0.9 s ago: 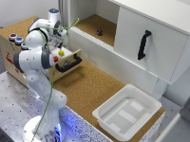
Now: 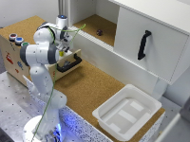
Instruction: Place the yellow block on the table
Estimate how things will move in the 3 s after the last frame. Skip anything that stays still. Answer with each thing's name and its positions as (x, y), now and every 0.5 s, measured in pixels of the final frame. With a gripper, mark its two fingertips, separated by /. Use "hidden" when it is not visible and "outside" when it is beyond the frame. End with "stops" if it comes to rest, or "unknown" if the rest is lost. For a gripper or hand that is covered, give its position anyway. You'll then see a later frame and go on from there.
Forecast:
yellow block: (61, 53) (61, 52) (62, 47) (69, 45) (80, 52) (89, 65) (95, 75)
robot gripper: (58, 50)/(66, 52) (59, 51)/(63, 52) (60, 46)/(64, 47) (67, 44)/(71, 46) (78, 51)/(82, 53) (87, 64)/(91, 67) (93, 74)/(97, 77)

